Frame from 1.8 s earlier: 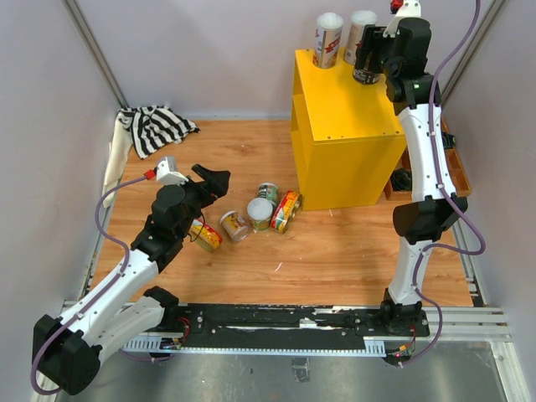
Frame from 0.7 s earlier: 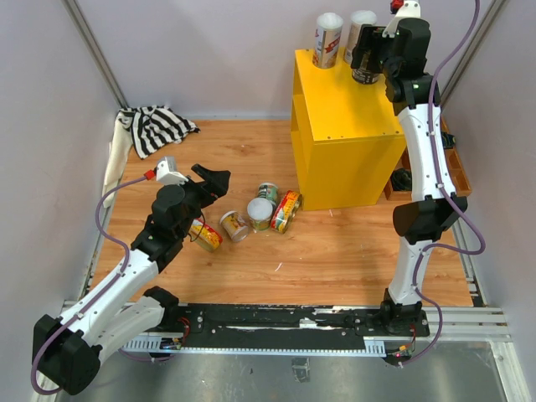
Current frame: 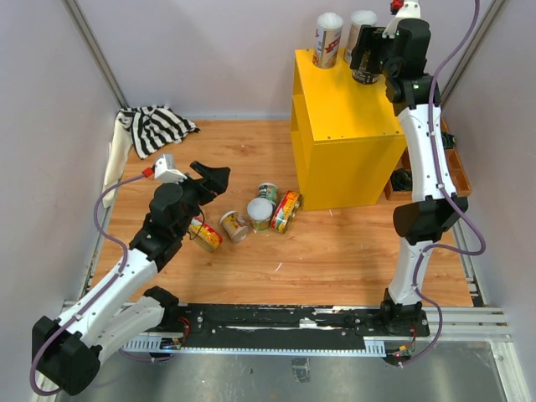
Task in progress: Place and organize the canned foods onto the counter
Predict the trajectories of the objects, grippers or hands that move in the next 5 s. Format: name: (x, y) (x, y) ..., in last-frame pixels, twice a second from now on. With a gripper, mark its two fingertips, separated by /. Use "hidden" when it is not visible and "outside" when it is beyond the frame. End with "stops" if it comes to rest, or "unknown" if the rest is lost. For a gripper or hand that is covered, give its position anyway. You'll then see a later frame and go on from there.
robot's left gripper: (207, 178)/(227, 167) (204, 178)/(224, 167) (201, 186)/(219, 175) (199, 196)/(219, 184) (196, 199)/(216, 186) (197, 201)/(216, 188) (197, 202)/(216, 189) (198, 203)/(216, 190) (198, 205)/(217, 191) stops
robot's right gripper: (355, 52)/(386, 53) (356, 50)/(389, 51) (327, 69)/(363, 62) (263, 147)/(292, 126) (252, 207)/(276, 187) (245, 221)/(268, 201) (250, 221)/(273, 203) (252, 220)/(275, 204) (251, 222)/(273, 207) stops

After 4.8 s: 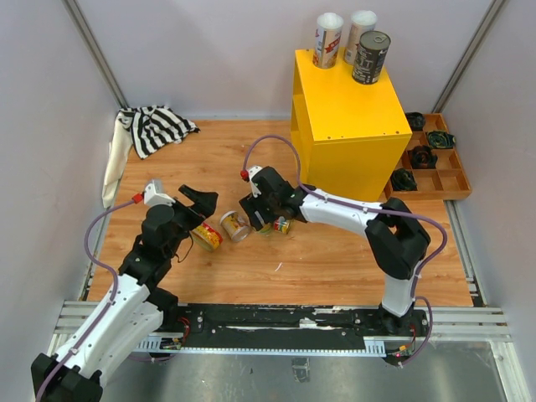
orange and green can with white lid: (263, 218) (258, 191) (253, 164) (254, 136) (282, 98) (307, 93) (320, 91) (333, 88) stops
robot's right gripper: (253, 222)/(270, 209) (252, 219)/(269, 204) (242, 193)/(260, 175) (240, 145)/(263, 123) (271, 106)/(298, 90) (293, 97)/(321, 83) (319, 91)/(348, 82) (321, 90)/(349, 84) (323, 85)/(351, 80) stops

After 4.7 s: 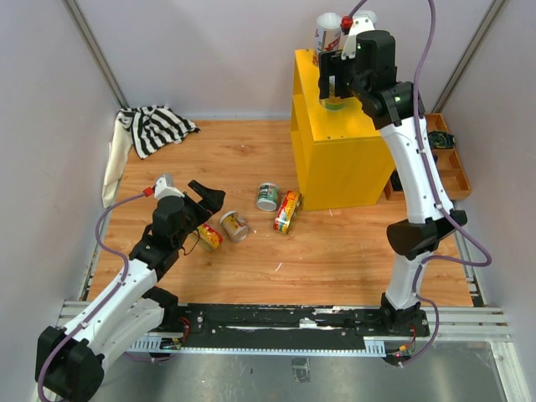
orange and green can with white lid: (334, 87) (334, 87) (332, 80) (331, 73) stops
robot's left gripper: (204, 205)/(222, 191) (204, 204)/(222, 191) (204, 202)/(223, 188) (204, 202)/(223, 188) (205, 201)/(223, 187) (205, 201)/(224, 188) (205, 201)/(223, 188) (203, 201)/(221, 187) (200, 202)/(218, 189) (198, 210)/(215, 196) (197, 213)/(213, 199)
robot's right gripper: (322, 83)/(351, 77) (322, 82)/(350, 77) (317, 73)/(345, 68) (319, 68)/(346, 64) (320, 65)/(347, 61) (316, 74)/(347, 69) (317, 76)/(348, 71) (323, 68)/(356, 62) (318, 73)/(353, 66) (289, 117)/(324, 100) (246, 177)/(275, 157)

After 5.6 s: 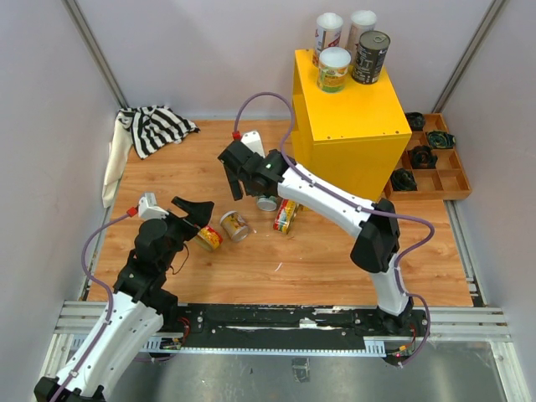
small green can with white lid: (267, 196) (267, 196) (267, 196) (267, 196) (267, 196) (265, 197) (260, 197) (255, 192) (250, 173) (246, 152) (256, 120)
robot's right gripper: (244, 191)/(275, 182) (255, 192)/(283, 187) (258, 193)/(286, 189) (259, 196)/(286, 192) (257, 196)/(282, 193) (257, 197)/(275, 194) (253, 201)/(270, 196) (246, 199)/(262, 191) (241, 187)/(257, 177) (237, 154)/(254, 143) (247, 120)/(267, 107)

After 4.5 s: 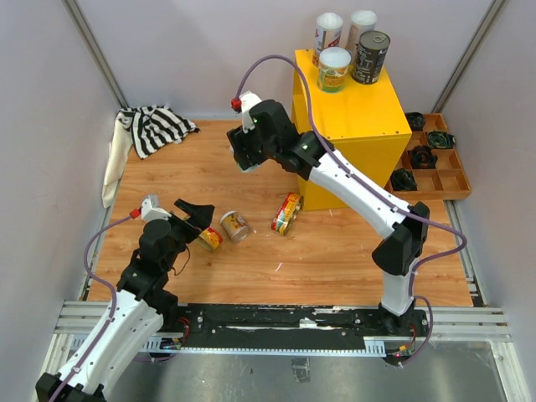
small green can with white lid: (245, 155) (254, 122) (292, 88) (336, 86) (362, 88) (372, 89) (378, 90) (377, 88) (376, 86) (374, 83) (374, 81)
robot's right gripper: (237, 156)/(254, 145) (246, 122)/(266, 109) (283, 90)/(307, 78) (327, 81)/(353, 74) (352, 85)/(378, 82) (364, 85)/(388, 83) (371, 86)/(395, 85) (370, 84)/(394, 83) (367, 82)/(391, 82) (365, 80)/(388, 79) (364, 79)/(386, 78)

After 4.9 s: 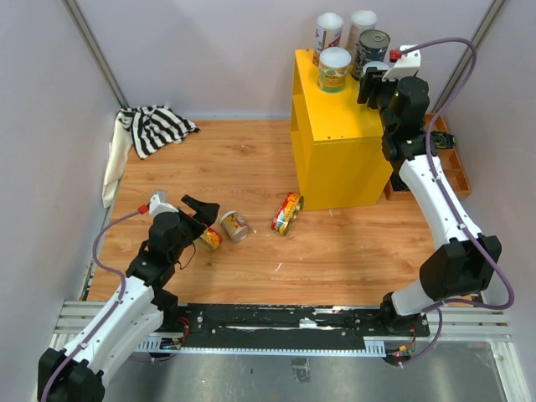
robot's left gripper: (200, 219)/(216, 204) (199, 218)/(216, 203) (198, 217)/(214, 203) (198, 218)/(214, 203) (198, 218)/(214, 203) (199, 217)/(216, 202) (200, 215)/(217, 201) (200, 214)/(217, 200) (198, 216)/(215, 202) (194, 222)/(211, 207) (190, 226)/(208, 211)
robot's right gripper: (364, 79)/(387, 78) (357, 86)/(387, 85) (360, 85)/(392, 84) (347, 81)/(377, 76) (333, 77)/(343, 75) (328, 83)/(336, 81) (331, 83)/(339, 81) (330, 80)/(338, 78) (311, 90)/(331, 84) (253, 151)/(276, 134) (230, 206)/(251, 190)

